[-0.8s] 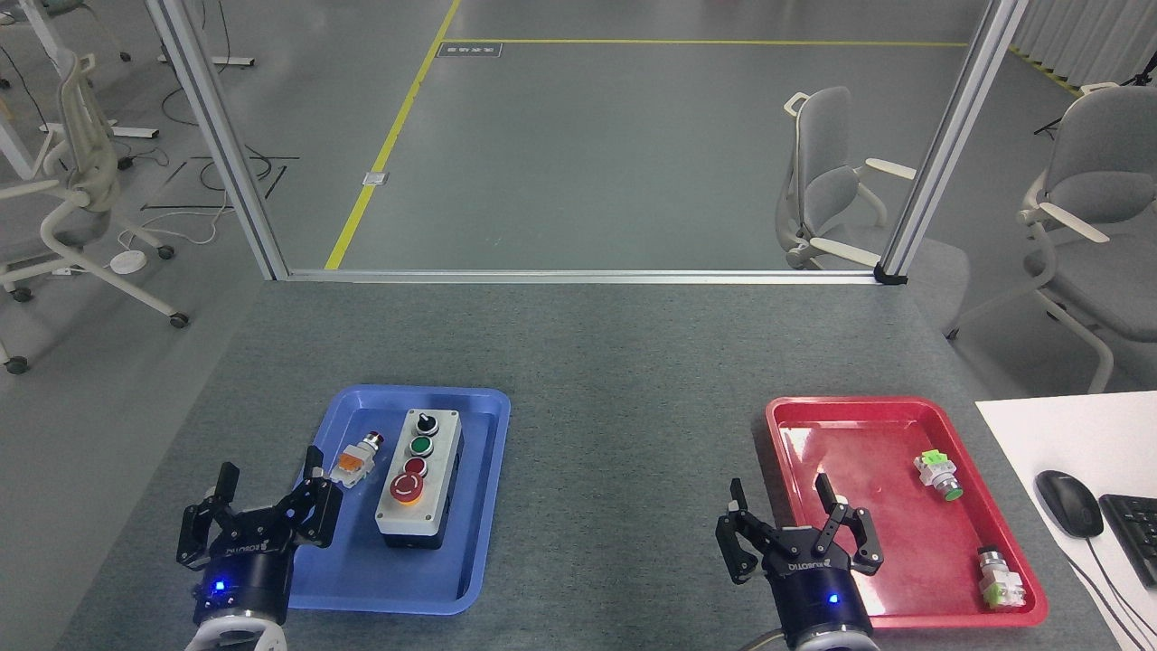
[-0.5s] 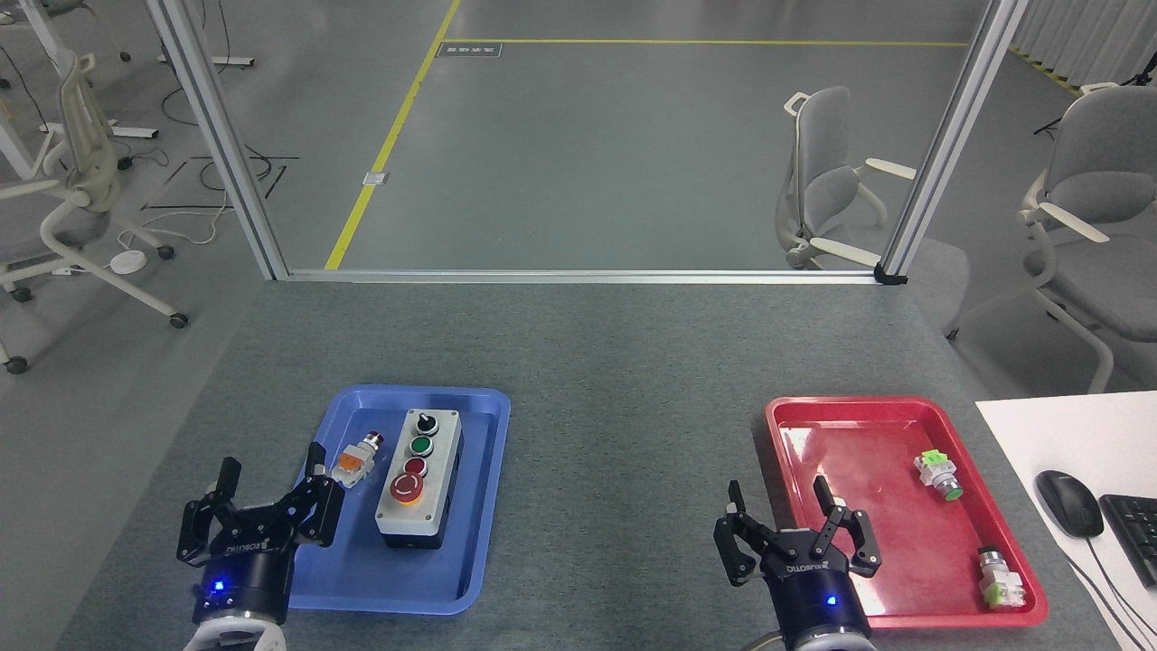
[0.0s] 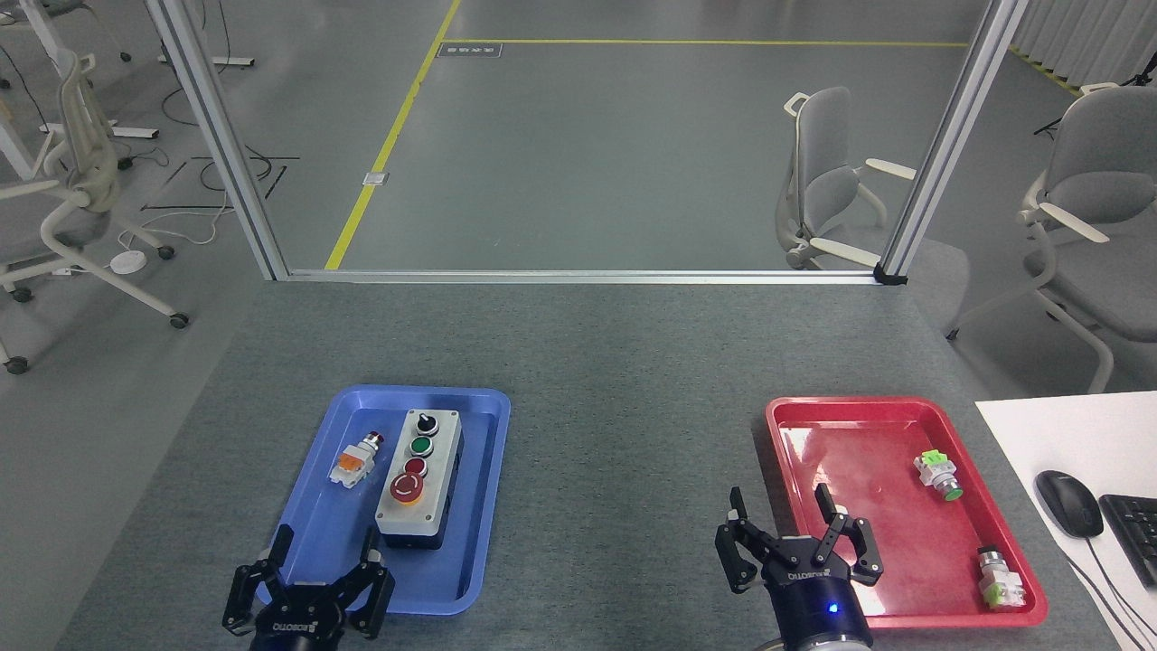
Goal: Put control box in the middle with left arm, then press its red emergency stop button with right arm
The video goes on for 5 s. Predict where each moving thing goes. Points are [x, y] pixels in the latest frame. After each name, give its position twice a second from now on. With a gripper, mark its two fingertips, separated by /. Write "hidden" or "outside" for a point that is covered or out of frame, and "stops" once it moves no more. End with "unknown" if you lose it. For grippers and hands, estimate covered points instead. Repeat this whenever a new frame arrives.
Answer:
grey control box with buttons: [419, 477] [419, 477] [419, 477] [423, 473] [432, 461] [440, 417] [553, 427] [635, 476] [655, 497] [654, 505] [651, 510]
robot's left gripper: [288, 526]/[367, 525] [356, 519]/[431, 524] [371, 508]/[443, 512] [382, 496]/[451, 499] [422, 465]/[433, 466] [412, 419]/[412, 419] [564, 430]/[564, 430] [637, 490]/[637, 490] [627, 495]/[671, 522] [612, 488]/[677, 523] [448, 518]/[516, 545]
robot's right gripper: [813, 483]/[735, 488] [812, 484]/[735, 489] [812, 484]/[735, 490] [812, 482]/[734, 489] [809, 480]/[731, 488] [808, 480]/[731, 487] [809, 481]/[732, 489] [805, 480]/[728, 487] [793, 482]/[717, 489] [782, 483]/[711, 489] [733, 480]/[720, 481]

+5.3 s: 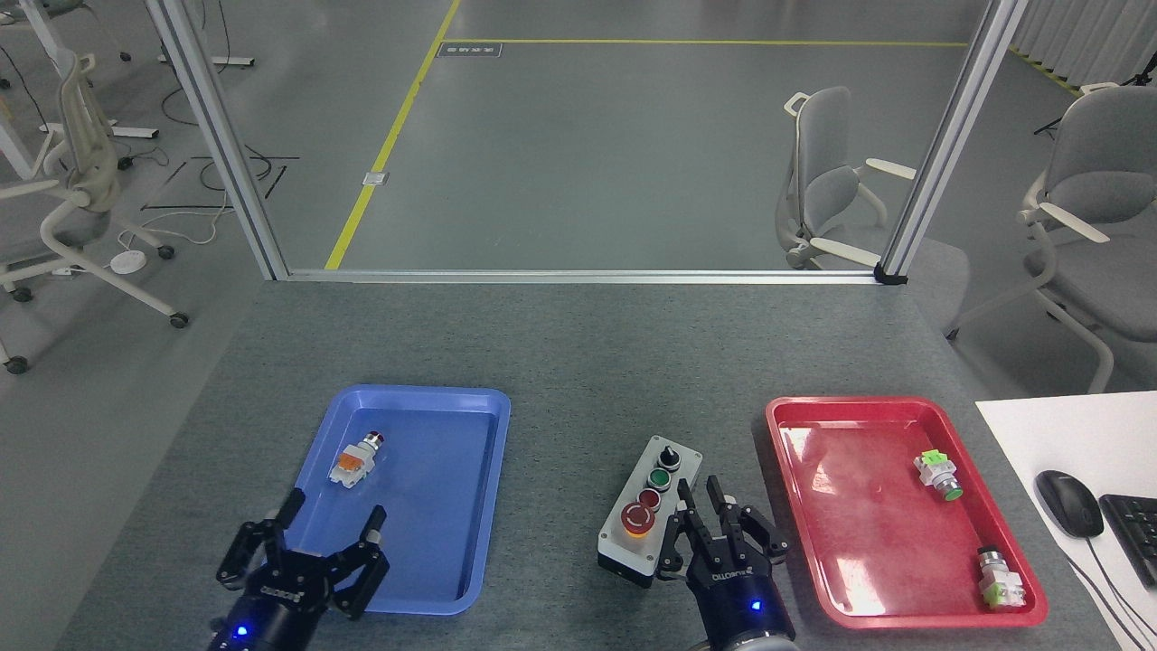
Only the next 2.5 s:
robot's left gripper: [302, 489]/[376, 504] [175, 428]/[257, 414] [202, 425]/[277, 403] [214, 429]/[289, 408] [271, 462]/[342, 446] [288, 473]/[358, 458]
robot's right gripper: [693, 480]/[693, 480] [644, 488]/[644, 488] [628, 507]/[628, 507] [659, 504]/[615, 511] [747, 462]/[671, 465] [848, 461]/[770, 455]

